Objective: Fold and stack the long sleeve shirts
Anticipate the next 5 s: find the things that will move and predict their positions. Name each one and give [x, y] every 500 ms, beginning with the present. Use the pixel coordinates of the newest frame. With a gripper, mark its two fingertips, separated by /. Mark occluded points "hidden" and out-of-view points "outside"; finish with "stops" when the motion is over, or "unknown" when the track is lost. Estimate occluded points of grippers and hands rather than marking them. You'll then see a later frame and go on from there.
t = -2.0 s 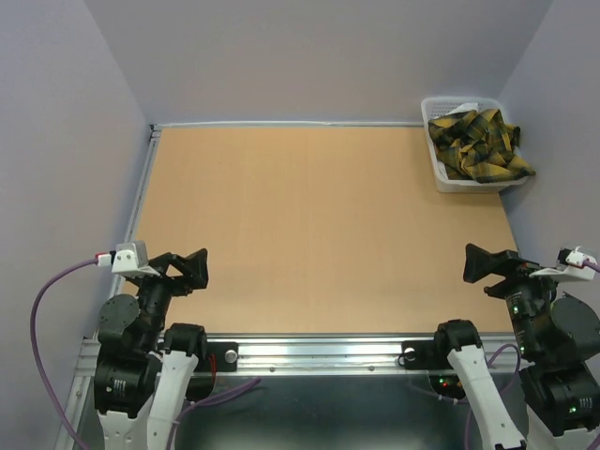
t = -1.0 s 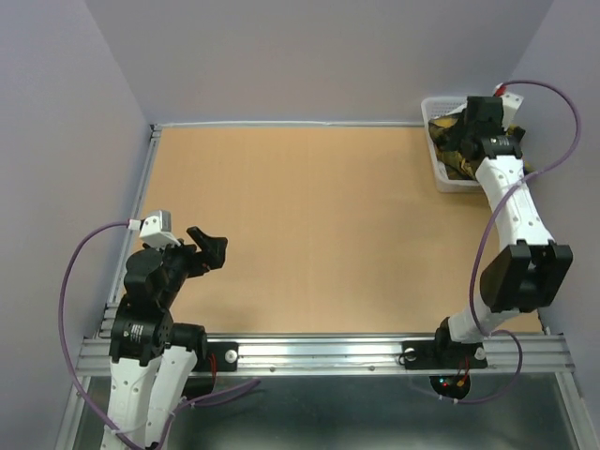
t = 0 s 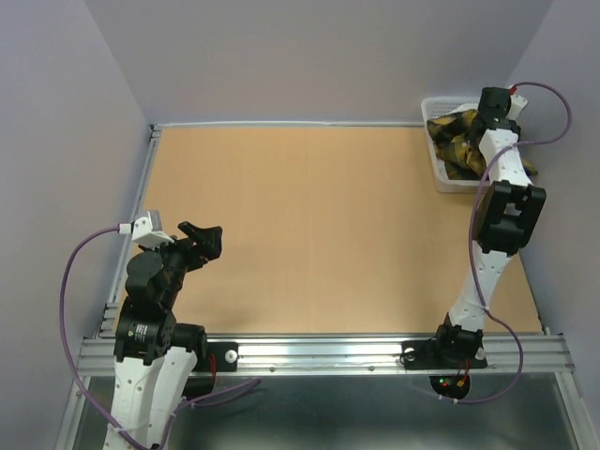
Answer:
yellow and black plaid shirt: [476, 145] [464, 80] [392, 86] [279, 94] [262, 199] [272, 223] [272, 223] [272, 223] [272, 223] [270, 198] [267, 170]
robot's left gripper: [193, 237]/[219, 226] [192, 237]/[218, 227] [189, 237]/[216, 227] [186, 237]/[212, 227] [182, 238]/[208, 229] [202, 235]/[228, 228] [256, 237]/[278, 231] [276, 218]/[299, 216] [288, 219]/[291, 219] [272, 169]/[272, 169] [219, 122]/[219, 122]
robot's right gripper: [486, 145]/[486, 145] [493, 21]/[493, 21] outside [283, 13]/[283, 13] [312, 150]/[318, 147] [370, 189]/[391, 187] [387, 214]/[404, 220] [380, 215]/[397, 221] [378, 220]/[385, 223] [369, 186]/[369, 186] [365, 115]/[380, 117]

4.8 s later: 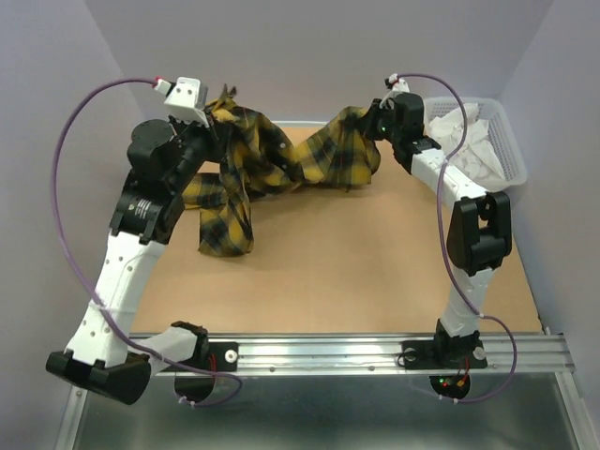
yellow and black plaid shirt: [270, 164] [262, 180] [265, 202] [281, 227] [291, 234] [291, 234] [290, 234] [289, 234] [293, 229] [311, 219] [315, 223]
robot's left gripper: [232, 124]/[232, 124] [220, 129]/[220, 129] [318, 163]/[318, 163] [373, 270]/[381, 290] [280, 221]/[304, 225] [225, 253]/[246, 240] [192, 257]/[209, 238] [198, 253]/[211, 235] [210, 240]/[210, 240] [204, 241]/[204, 241] [162, 240]/[162, 240]
robot's right gripper: [358, 122]/[358, 122] [368, 150]/[392, 154] [386, 157]/[413, 163] [415, 170]/[448, 178] [375, 214]/[402, 216] [358, 234]/[378, 233] [337, 215]/[357, 210] [331, 216]/[346, 211] [344, 191]/[344, 191] [424, 165]/[424, 165] [428, 202]/[428, 202]

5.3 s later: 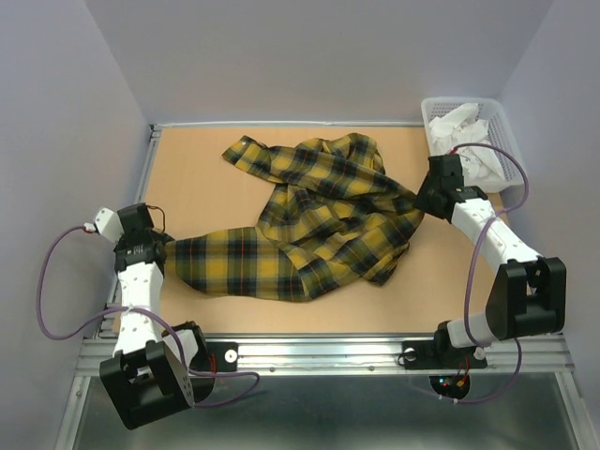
yellow and black plaid shirt: [309, 223] [307, 225] [307, 225] [307, 225] [307, 225] [281, 216] [264, 218] [261, 221] [268, 219] [278, 215] [281, 214]
robot's left gripper: [150, 245]/[151, 244] [192, 216]/[214, 200] [257, 211]/[277, 205] [267, 205]/[280, 202] [276, 202]/[276, 202] [200, 202]/[200, 202] [205, 250]/[205, 250] [200, 243]/[200, 243] [199, 241]/[199, 241] [222, 257]/[240, 241] [195, 226]/[213, 207]
robot's right gripper: [421, 204]/[433, 209] [386, 176]/[411, 180] [368, 176]/[391, 175] [355, 170]/[376, 166] [356, 170]/[357, 170] [376, 121]/[376, 121] [358, 141]/[381, 141] [326, 246]/[348, 245] [372, 232]/[376, 232] [374, 176]/[394, 181] [370, 215]/[393, 220]

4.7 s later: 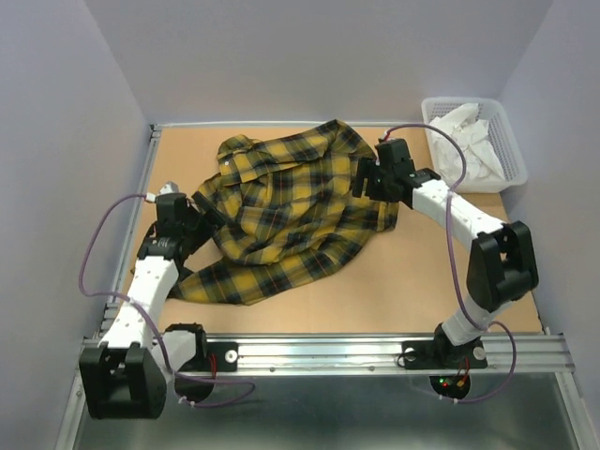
yellow and black plaid shirt: [281, 214] [281, 214] [281, 214] [281, 214] [281, 214] [298, 206] [294, 200] [297, 199] [303, 201] stops
robot's left gripper: [206, 236]/[226, 218] [196, 217]/[213, 199] [193, 214]/[207, 200] [201, 204]/[201, 204] [187, 209]/[187, 209] [172, 199]/[172, 199] [134, 147]/[134, 147] [157, 191]/[157, 191] [184, 181]/[186, 179] [170, 190]/[189, 170] [176, 195]/[193, 175]
robot's right gripper: [357, 191]/[380, 194] [369, 225]/[392, 230] [357, 242]/[377, 249] [338, 251]/[355, 258] [353, 256]/[353, 256] [401, 196]/[401, 196] [420, 149]/[420, 149] [413, 175]/[413, 175] [407, 189]/[407, 189] [410, 193]/[411, 193] [396, 201]/[418, 208]

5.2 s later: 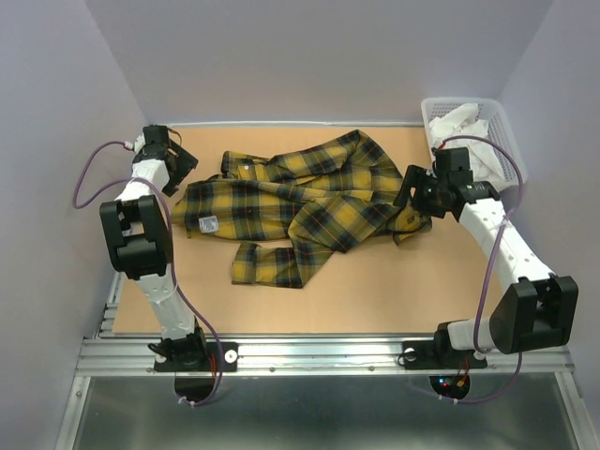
yellow and black plaid shirt: [305, 203] [305, 203] [305, 203] [305, 203] [305, 203] [305, 203] [305, 203] [305, 203] [304, 199] [300, 186] [316, 192]
robot's left gripper: [177, 188]/[193, 168] [183, 193]/[198, 176] [180, 175]/[193, 160] [194, 190]/[205, 178] [197, 190]/[201, 186] [200, 192]/[200, 192] [200, 182]/[200, 182] [201, 183]/[201, 183] [199, 179]/[199, 179] [182, 133]/[182, 133] [169, 174]/[169, 174]
robot's right gripper: [394, 202]/[417, 209] [394, 204]/[416, 211] [398, 204]/[421, 210] [399, 208]/[423, 214] [400, 210]/[424, 216] [399, 210]/[423, 217] [387, 203]/[403, 214] [380, 206]/[393, 217] [386, 204]/[386, 204] [386, 144]/[386, 144] [400, 169]/[400, 169]

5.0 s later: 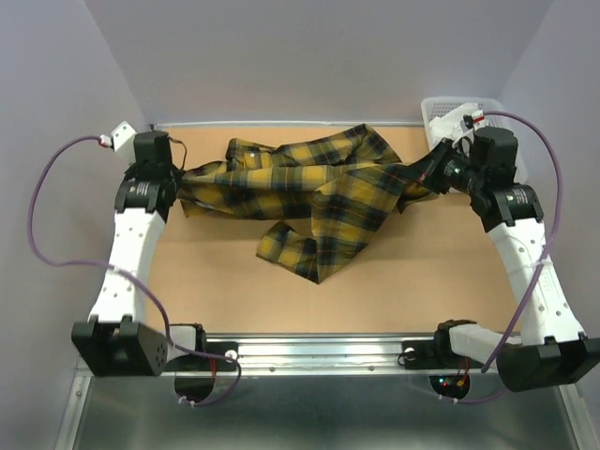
yellow and black plaid shirt: [317, 192] [313, 205] [310, 207] [308, 210] [308, 210] [308, 210] [309, 212] [313, 224] [314, 233] stops
robot's left gripper: [167, 175]/[167, 175] [191, 235]/[191, 235] [198, 245]/[198, 245] [174, 227]/[195, 210] [179, 225]/[204, 208] [178, 225]/[203, 209] [176, 224]/[201, 207] [176, 225]/[201, 207] [179, 224]/[204, 207] [204, 250]/[226, 232] [200, 279]/[214, 256]
robot's right gripper: [401, 170]/[401, 170] [403, 223]/[403, 223] [408, 243]/[408, 243] [395, 226]/[416, 230] [310, 284]/[328, 272] [295, 278]/[312, 266] [303, 277]/[303, 277] [313, 319]/[313, 319] [310, 278]/[326, 264] [346, 212]/[369, 209] [301, 243]/[319, 231]

